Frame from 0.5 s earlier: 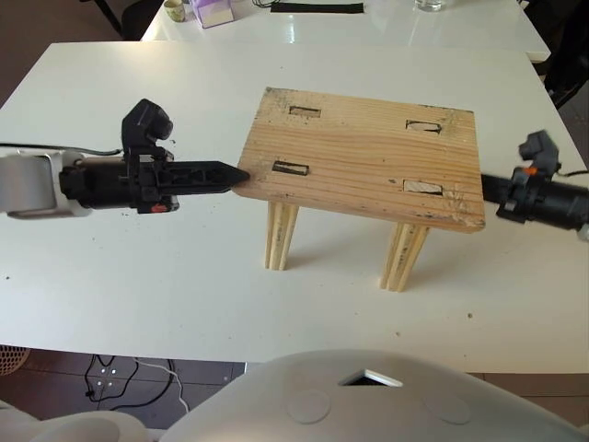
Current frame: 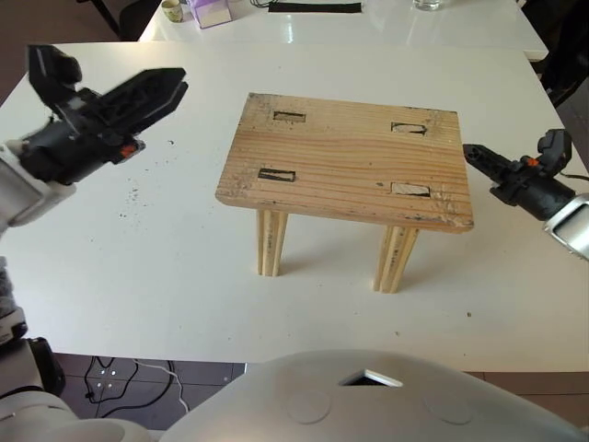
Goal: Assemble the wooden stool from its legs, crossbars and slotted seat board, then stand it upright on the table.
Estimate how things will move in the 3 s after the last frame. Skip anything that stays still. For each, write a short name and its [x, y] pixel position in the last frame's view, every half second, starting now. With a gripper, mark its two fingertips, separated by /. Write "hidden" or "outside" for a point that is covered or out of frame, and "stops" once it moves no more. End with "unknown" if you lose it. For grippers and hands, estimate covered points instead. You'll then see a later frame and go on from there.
left gripper: [185, 71]/[188, 86] [207, 113]/[210, 122] [229, 155]/[232, 159] [234, 157]/[237, 160] [234, 149]/[237, 152] stops
right gripper: [463, 146]/[463, 151] [450, 159]/[448, 164] [436, 173]/[434, 176] [438, 170]/[436, 173] [445, 163]/[442, 166] [439, 162]/[437, 164] [432, 163]/[429, 166]

